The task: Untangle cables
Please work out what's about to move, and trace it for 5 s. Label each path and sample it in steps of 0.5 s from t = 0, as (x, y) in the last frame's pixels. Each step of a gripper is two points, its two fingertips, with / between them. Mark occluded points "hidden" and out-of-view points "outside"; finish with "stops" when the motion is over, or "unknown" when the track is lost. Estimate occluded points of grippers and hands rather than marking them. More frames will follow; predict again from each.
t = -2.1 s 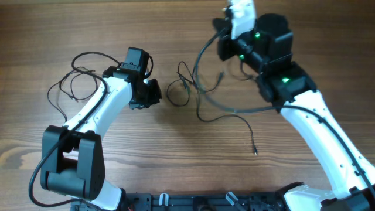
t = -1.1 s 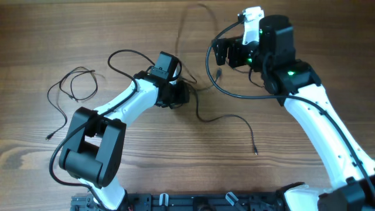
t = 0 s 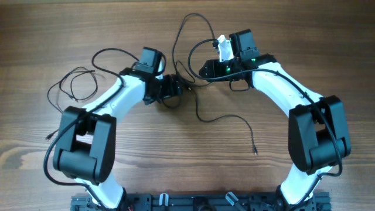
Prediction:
thin black cable: (203, 102) (201, 102) (198, 90) (174, 48) (152, 68) (141, 63) (143, 57) (142, 40) (100, 42) (70, 61) (64, 78)
thick black USB cable: (208, 48) (208, 48) (206, 45) (195, 37) (190, 63) (185, 69) (181, 71) (170, 75) (166, 77) stops
robot's left gripper: (160, 96)/(183, 90) (159, 93)/(178, 84) (187, 98)/(187, 98) outside outside outside outside outside outside (15, 21)/(15, 21) (32, 91)/(41, 74)
robot's right gripper: (200, 73)/(210, 72) (188, 77)/(206, 74) (207, 76)/(231, 75) (211, 77)/(234, 78) (200, 79)/(218, 82) (190, 77)/(205, 81) (188, 78)/(200, 81) (176, 87)/(180, 81) (188, 86)/(210, 87) (193, 86)/(216, 87) (193, 86)/(216, 87)

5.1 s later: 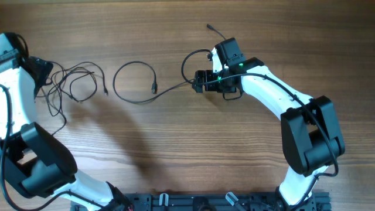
thin black cable: (63, 82) (57, 84) (50, 88) stops
thick black USB cable: (167, 77) (167, 77) (167, 76) (168, 76) (167, 75) (155, 79) (142, 84) (137, 88) (123, 97) stops
robot's left gripper: (28, 98)/(43, 72) (33, 40)/(39, 29) (144, 59)/(165, 55) (184, 72)/(204, 82) (196, 82)/(196, 82) (132, 7)/(132, 7) (121, 81)/(125, 80) (101, 108)/(124, 105) (68, 130)/(95, 118) (77, 100)/(98, 77) (78, 99)/(99, 77)
robot's right gripper: (193, 86)/(216, 87) (195, 82)/(219, 82) (214, 70)/(236, 79) (248, 71)/(268, 85) (249, 61)/(270, 74) (250, 53)/(270, 67) stops

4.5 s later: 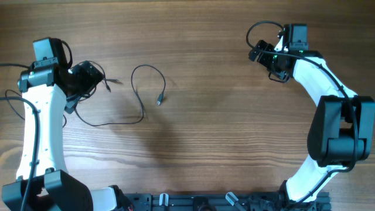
robot's right gripper: (250, 53)/(270, 66) (250, 53)/(270, 66) (250, 53)/(270, 66) (251, 51)/(271, 64) (282, 11)/(307, 24) (274, 29)/(303, 31) (259, 77)/(288, 73) (257, 106)/(284, 103) (264, 110)/(294, 106) stops

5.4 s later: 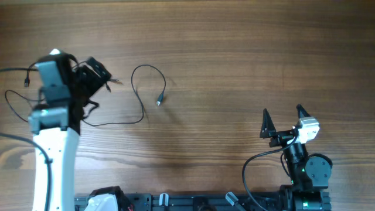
robot's left gripper: (79, 86)/(102, 65) (104, 120)/(125, 106) (112, 113)/(137, 110) (112, 124)/(137, 121) (101, 110)/(133, 114) (95, 111)/(127, 112) stops

